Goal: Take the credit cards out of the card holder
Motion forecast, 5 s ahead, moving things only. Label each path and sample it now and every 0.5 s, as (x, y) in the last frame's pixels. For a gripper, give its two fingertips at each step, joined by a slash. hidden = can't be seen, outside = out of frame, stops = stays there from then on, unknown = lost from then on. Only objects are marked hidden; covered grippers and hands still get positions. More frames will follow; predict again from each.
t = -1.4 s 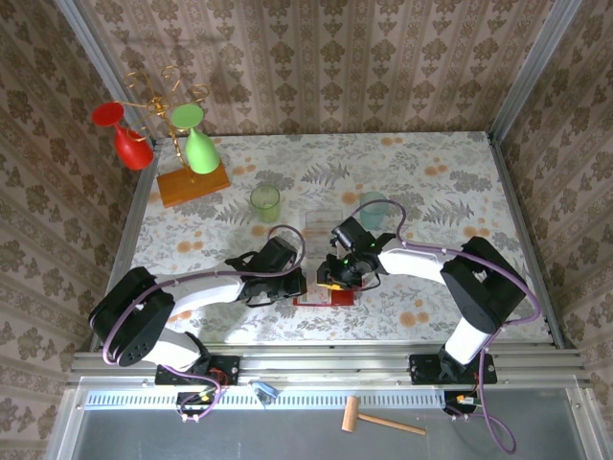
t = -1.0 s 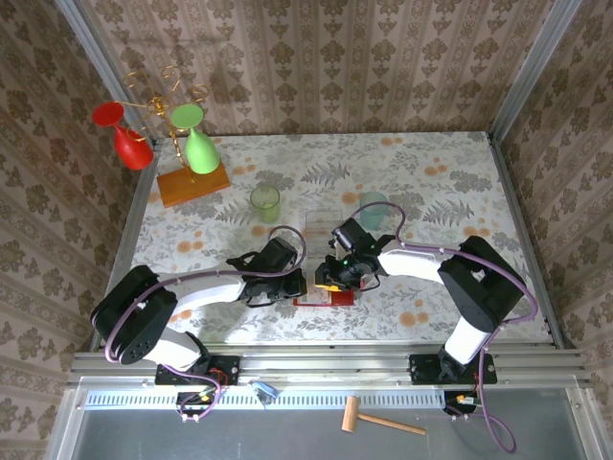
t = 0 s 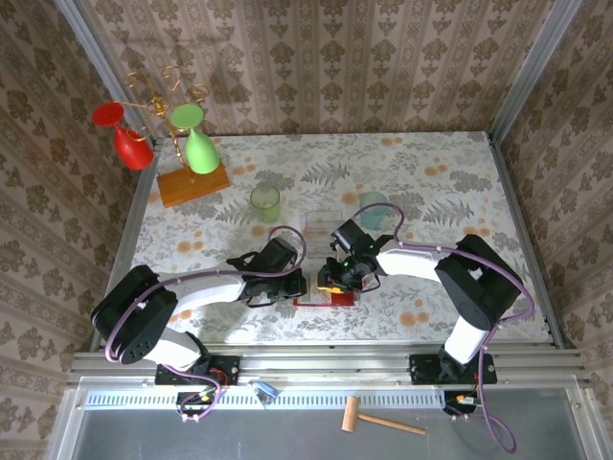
pink credit card: (319, 287) (320, 287) (320, 287) (320, 287) (321, 287) (325, 287) (331, 286) (332, 286) (332, 286) (333, 282) (335, 273)
robot's right gripper: (320, 286)/(327, 288) (321, 279)/(328, 281) (324, 278)/(332, 281) (325, 282)/(333, 285) (325, 284)/(331, 286) (329, 284)/(332, 284) (338, 281)/(340, 282) (343, 283)/(345, 284) (337, 280)/(340, 282) stops

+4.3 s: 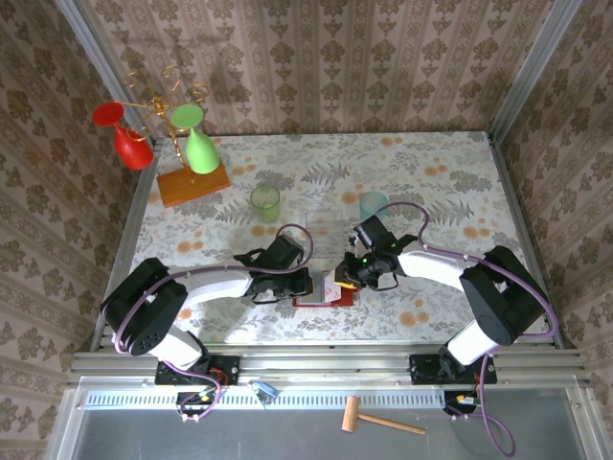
pink credit card: (332, 286) (334, 277) (336, 268) (335, 251) (330, 234) (325, 235) (325, 246) stops
robot's left gripper: (308, 289)/(310, 289) (308, 288)/(310, 288) (296, 278)/(298, 277) (283, 282)/(286, 280) (283, 284)/(286, 283) (280, 286)/(283, 285) (279, 287)/(282, 286) (278, 287)/(281, 286) (283, 288)/(289, 286) (293, 295)/(300, 293) (297, 291)/(303, 289)
robot's right gripper: (336, 281)/(339, 282) (337, 282)/(337, 282) (340, 269)/(340, 269) (343, 247)/(343, 247) (331, 228)/(331, 228) (325, 230)/(325, 230) (326, 244)/(326, 244) (322, 244)/(323, 239) (322, 234)/(325, 224) (325, 252)/(334, 245) (322, 267)/(333, 265)

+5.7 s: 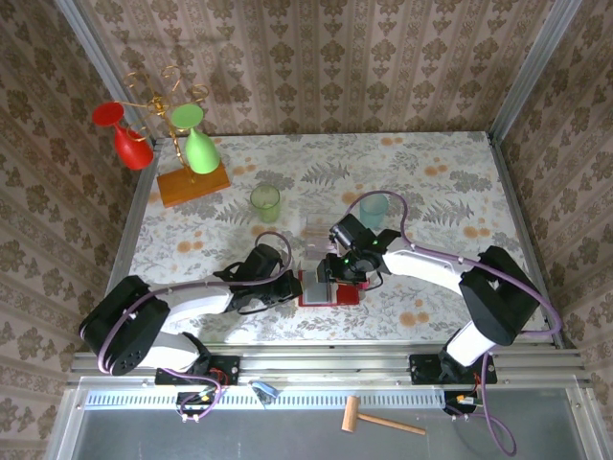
robot's left gripper: (301, 291)/(302, 290) (299, 294)/(300, 293) (297, 293)/(298, 293) (296, 293)/(297, 293) (294, 292)/(295, 292) (301, 284)/(303, 283) (308, 285)/(309, 285) (315, 281)/(316, 280) (326, 277)/(327, 277) (335, 277)/(336, 276) (333, 276)/(333, 275)
robot's right gripper: (321, 279)/(333, 280) (313, 281)/(324, 283) (312, 284)/(323, 286) (314, 286)/(325, 288) (318, 286)/(329, 289) (317, 286)/(327, 289) (317, 285)/(327, 289) (320, 276)/(331, 280) (337, 278)/(348, 282) (348, 278)/(360, 282) (347, 281)/(358, 285)

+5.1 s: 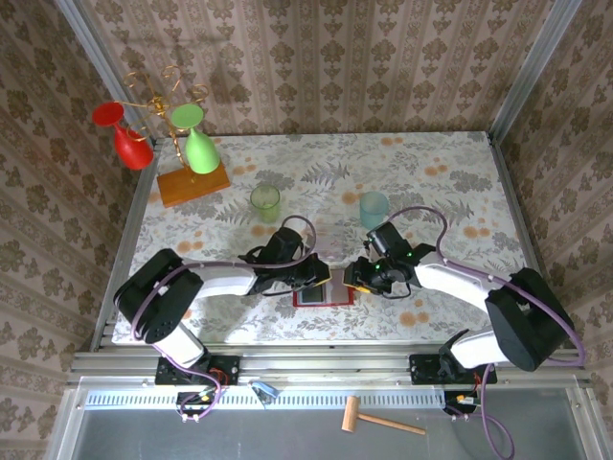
robot's left gripper: (330, 276)/(331, 275) (315, 280)/(316, 280) (307, 287)/(308, 286) (305, 287)/(305, 287) stops
robot's right gripper: (346, 282)/(356, 286) (326, 280)/(337, 283) (318, 280)/(326, 283) stops

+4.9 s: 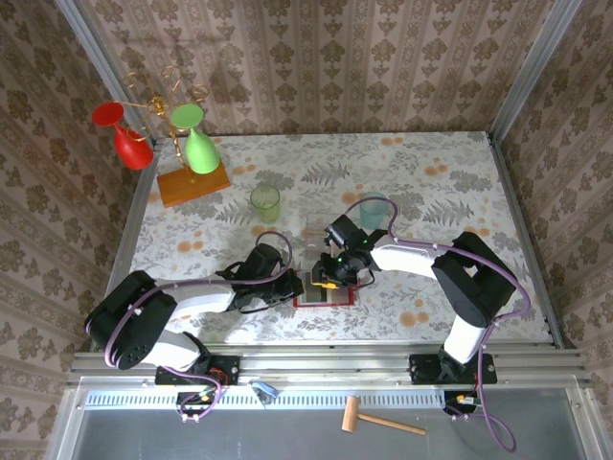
black credit card: (316, 287) (318, 287) (318, 287) (318, 287) (318, 287) (318, 287) (319, 287) (320, 287) (325, 286) (331, 286) (332, 287)
robot's right gripper: (315, 282)/(323, 284) (317, 283)/(326, 285) (317, 280)/(325, 282) (324, 283)/(332, 285) (322, 280)/(329, 283) (322, 283)/(329, 286) (323, 284)/(327, 286) (325, 283)/(327, 284) (331, 282)/(334, 283) (338, 281)/(340, 282) (339, 282)/(341, 283)

